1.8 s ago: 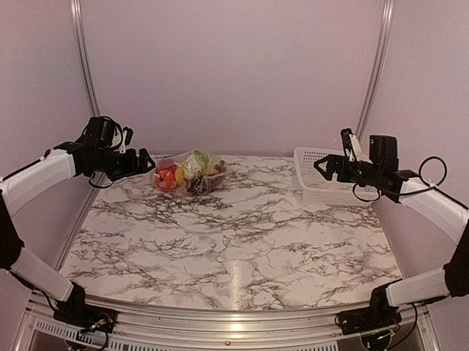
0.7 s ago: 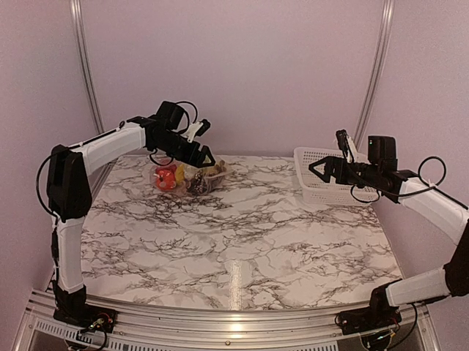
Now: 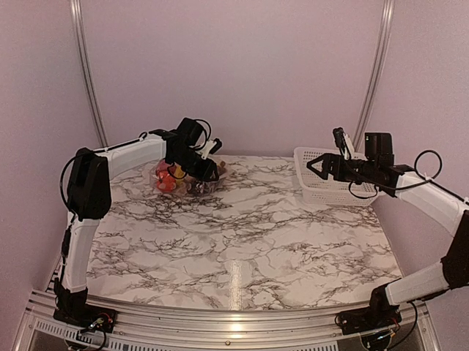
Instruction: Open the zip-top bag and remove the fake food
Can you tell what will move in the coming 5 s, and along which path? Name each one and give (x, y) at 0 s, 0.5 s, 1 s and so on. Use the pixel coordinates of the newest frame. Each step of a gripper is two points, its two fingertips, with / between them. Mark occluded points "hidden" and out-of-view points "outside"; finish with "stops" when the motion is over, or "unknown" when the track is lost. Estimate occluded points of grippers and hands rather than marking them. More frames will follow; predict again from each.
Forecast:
clear zip-top bag: (188, 175) (188, 177) (193, 183) (198, 188) (200, 193) (197, 197) (195, 199) (193, 202) (207, 196) (226, 205) (223, 206)
purple grape bunch: (199, 185) (200, 186) (204, 189) (207, 192) (209, 195) (208, 197) (207, 198) (206, 198) (216, 190) (225, 210) (218, 219)
bright yellow oblong fruit: (179, 173) (178, 173) (199, 181) (220, 189) (233, 194) (232, 195) (231, 195) (230, 193) (238, 178) (238, 187) (230, 192)
red-orange toy pepper: (166, 181) (166, 182) (168, 191) (171, 200) (172, 208) (170, 215) (168, 219) (168, 225) (186, 225) hidden hidden
green and white toy cauliflower: hidden hidden hidden hidden (202, 184) (200, 186) (199, 187) (198, 188) (203, 184) (239, 196) (243, 205)
golden toy bread: (214, 168) (216, 170) hidden hidden hidden hidden hidden hidden hidden (263, 209) (255, 216)
pinkish-red toy fruit: (164, 168) (163, 169) (168, 180) (173, 191) (175, 200) (174, 206) hidden hidden (201, 230) (251, 211) (264, 212)
robot's left gripper: (209, 177)/(218, 180) (207, 179)/(212, 182) (208, 186)/(208, 186) (200, 169)/(200, 169) (196, 175)/(196, 175) (197, 176)/(197, 176) (197, 176)/(197, 176) (196, 176)/(196, 176) (188, 170)/(190, 174) (169, 151)/(181, 165) (200, 163)/(210, 179)
robot's right gripper: (307, 165)/(324, 168) (306, 162)/(323, 164) (306, 162)/(324, 163) (288, 169)/(303, 161) (256, 189)/(264, 174) (243, 187)/(250, 174) (243, 188)/(247, 177) (242, 182)/(244, 178) (245, 167)/(245, 167) (236, 172)/(236, 172) (231, 171)/(231, 170)

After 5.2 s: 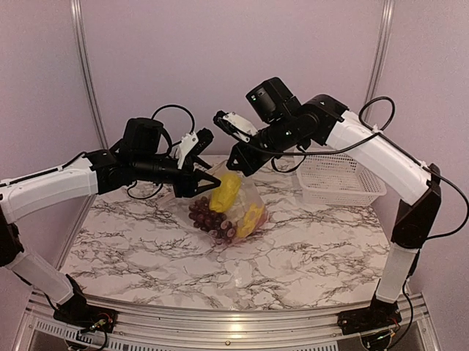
clear zip-top bag: (218, 205) (215, 208) (212, 210) (211, 212) (213, 213) (213, 216) (213, 216) (213, 216) (213, 216) (214, 218) (218, 220)
purple grape bunch: (211, 220) (204, 225) (201, 232) (201, 235) (204, 235) (204, 240) stops
bright yellow oblong fruit: (225, 192) (221, 200) (218, 205) (218, 208) (220, 208) (219, 212) (219, 212) (219, 212) (219, 212) (223, 216) (232, 222)
green and white toy cauliflower: (237, 208) (234, 214) (230, 220) stops
golden toy bread: (250, 220) (245, 228) (243, 234) (243, 237) (246, 239) (247, 243) (247, 243) (247, 243) (247, 243) (248, 244) (251, 246)
pinkish-red toy fruit: (259, 217) (256, 226) (254, 232) (254, 235) (259, 237) (259, 240) stops
robot's left gripper: (214, 172)/(219, 183) (209, 181)/(209, 181) (207, 181)/(207, 181) (207, 184)/(207, 184) (207, 184)/(207, 185) (211, 160)/(213, 173) (229, 157)/(232, 170) (233, 163)/(234, 169) (234, 167)/(235, 170) (235, 171)/(235, 174) (230, 176)/(230, 179)
robot's right gripper: (228, 168)/(228, 168) (238, 173)/(253, 157) (243, 182)/(253, 162) (235, 178)/(240, 166) (233, 173)/(233, 172) (233, 177)/(233, 177) (231, 177)/(231, 177) (231, 176)/(231, 176) (232, 176)/(232, 176) (238, 179)/(238, 178) (243, 180)/(243, 180)

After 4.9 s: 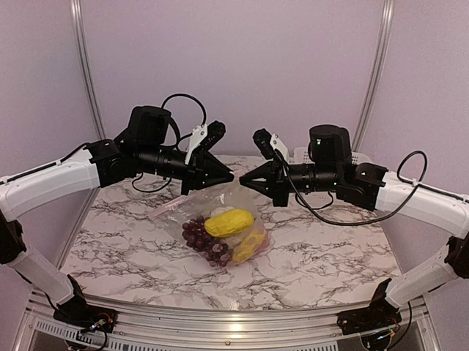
clear zip-top bag: (215, 221) (228, 215) (237, 207) (235, 205) (229, 209) (227, 213) (226, 212) (225, 211) (172, 188) (186, 212) (196, 221)
purple grape bunch: (206, 241) (216, 237) (222, 222) (221, 219) (220, 229) (220, 232) (219, 232) (219, 232) (170, 213) (185, 233) (190, 236)
bright yellow oblong fruit: (229, 222) (241, 220) (251, 209) (251, 207) (250, 221) (249, 224) (249, 223) (248, 221) (191, 194) (205, 213) (213, 217)
red-orange toy pepper: hidden hidden hidden hidden hidden hidden hidden hidden (151, 223) (160, 228) (163, 229)
green and white toy cauliflower: (229, 223) (238, 221) (246, 213) (246, 211) (243, 215) (242, 217) (241, 216) (240, 215) (169, 199) (178, 210) (188, 214)
golden toy bread: (249, 246) (258, 246) (261, 238) (260, 235) (259, 242) (259, 243) (259, 242) (259, 240) hidden hidden hidden
pinkish-red toy fruit: (261, 241) (272, 243) (271, 240) (269, 238) (270, 240) (270, 241) (269, 240) (268, 238) hidden hidden (173, 207)
robot's left gripper: (231, 175)/(232, 177) (220, 179)/(221, 181) (195, 173)/(196, 174) (177, 175)/(177, 177) (187, 165)/(192, 178) (197, 169)/(201, 177) (201, 179)/(203, 185) (221, 183)/(221, 183) (173, 150)/(173, 150) (197, 187)/(197, 187) (223, 193)/(223, 193)
robot's right gripper: (242, 180)/(242, 180) (254, 177)/(254, 177) (274, 165)/(274, 165) (279, 162)/(279, 162) (263, 170)/(263, 170) (260, 176)/(260, 176) (260, 176)/(260, 176) (255, 171)/(255, 171) (200, 143)/(200, 143) (215, 176)/(223, 171) (232, 182)/(247, 180)

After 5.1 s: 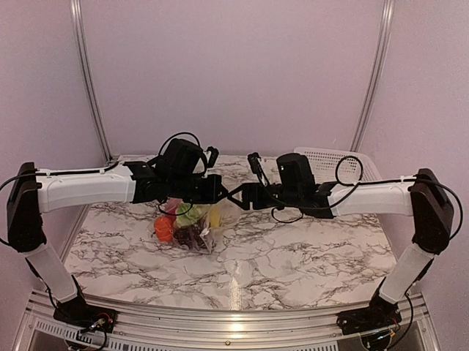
clear zip-top bag: (198, 222) (198, 219) (199, 221) (196, 224) (196, 233) (196, 233) (196, 234) (196, 235) (197, 234) (199, 226) (213, 209)
purple grape bunch: (191, 236) (195, 238) (192, 239) (193, 239) (194, 241) (195, 241) (196, 242) (197, 242) (199, 240) (206, 230) (220, 202)
red-orange toy pepper: (164, 229) (164, 229) (163, 229) (164, 229) (166, 230) (166, 230) (166, 230) (166, 230) (167, 230) (172, 234) (205, 242)
green and white toy cauliflower: (190, 214) (191, 217) (191, 216) (192, 217) (193, 222) (193, 222) (192, 222) (191, 222) (191, 222) hidden (201, 216)
pinkish-red toy fruit: (173, 207) (173, 208) (173, 207) (173, 209) (173, 218) (171, 216) hidden hidden hidden hidden hidden
robot's left gripper: (227, 194)/(227, 194) (213, 192)/(213, 192) (225, 196)/(225, 196) (228, 199)/(228, 199) (220, 210)/(225, 210) (220, 212)/(220, 212) (216, 217)/(217, 217) (216, 220)/(216, 220) (217, 221)/(217, 221) (213, 217)/(214, 217) (211, 195)/(211, 195)
robot's right gripper: (229, 196)/(243, 195) (248, 224)/(257, 223) (243, 206)/(252, 200) (226, 218)/(231, 212) (216, 243)/(223, 234) (216, 244)/(226, 233) (211, 244)/(224, 233) (218, 246)/(225, 240) (220, 242)/(221, 241) (224, 214)/(225, 214) (222, 174)/(223, 173)

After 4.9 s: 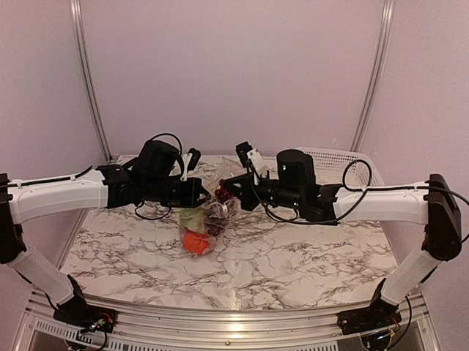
clear zip-top bag: (209, 210) (229, 207) (230, 216) (226, 217) (221, 208) (198, 194) (197, 194) (196, 195) (196, 195) (196, 195) (192, 184)
purple grape bunch: (218, 207) (224, 182) (217, 176) (210, 154) (230, 118) (310, 114) (312, 145) (313, 165) (312, 174) (312, 179) (311, 179)
bright yellow oblong fruit: hidden (243, 208) (244, 204) (240, 205) (238, 205) (214, 195) (213, 196) (213, 197) (212, 197) (211, 197) (209, 193)
red-orange toy pepper: (196, 242) (240, 241) (241, 253) (238, 252) (232, 252) (199, 237) (198, 237) (198, 237) (198, 237) (198, 237) (186, 228)
green and white toy cauliflower: (195, 216) (224, 216) (225, 230) (223, 229) (220, 226) (193, 210) (191, 211) (191, 212) (190, 212) (190, 212) (184, 203)
golden toy bread: hidden (250, 219) (251, 222) (249, 223) (247, 225) (218, 215) (217, 216) (216, 216) (216, 217) (216, 217) (208, 215)
robot's left gripper: (210, 198)/(210, 198) (209, 180)/(209, 180) (208, 180)/(208, 180) (199, 177)/(199, 177) (193, 170)/(193, 170) (182, 154)/(182, 154) (181, 159)/(181, 159) (180, 160)/(180, 160) (180, 161)/(180, 161) (182, 164)/(182, 164) (174, 137)/(174, 137)
robot's right gripper: (225, 184)/(225, 184) (218, 156)/(219, 156) (209, 150)/(209, 150) (208, 128)/(208, 128) (239, 83)/(239, 83) (317, 91)/(317, 91) (326, 131)/(326, 131) (317, 145)/(317, 145) (308, 161)/(312, 161) (301, 140)/(322, 139) (292, 119)/(307, 121)

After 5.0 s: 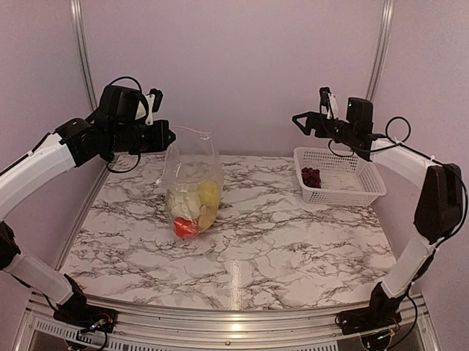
clear zip-top bag: (192, 184) (193, 199) (199, 210) (197, 213) (194, 216) (193, 217) (200, 218) (200, 220) (202, 220) (204, 218) (205, 217)
bright yellow oblong fruit: (209, 193) (204, 205) (214, 214) (214, 218) (205, 229) (204, 230) (221, 230) (224, 227) (226, 216) (232, 204) (253, 189)
red-orange toy pepper: (185, 227) (164, 218) (171, 219) (171, 220) (170, 221) (170, 222) (174, 226) (174, 228) (172, 229) stops
green and white toy cauliflower: (184, 203) (177, 200) (184, 205) (184, 207) (181, 209) (180, 211) (186, 214) (187, 216) stops
golden toy bread: (207, 215) (193, 220) (200, 227) (201, 226) (196, 223) (195, 223) (207, 225) (208, 226) stops
robot's left gripper: (174, 137)/(174, 137) (205, 169)/(206, 169) (228, 187)/(228, 187) (229, 185)/(229, 185) (222, 191)/(222, 191) (221, 195)/(221, 195) (220, 198)/(220, 198) (220, 199)/(220, 198) (219, 204)/(219, 204) (216, 205)/(216, 205) (214, 206)/(214, 206)
robot's right gripper: (292, 119)/(307, 121) (265, 139)/(274, 137) (233, 187)/(238, 185) (219, 205)/(225, 206) (208, 214)/(219, 218) (202, 219)/(218, 223) (222, 217)/(240, 218) (216, 225)/(235, 220) (228, 229)/(239, 225) (227, 217)/(239, 213) (238, 222)/(248, 218)

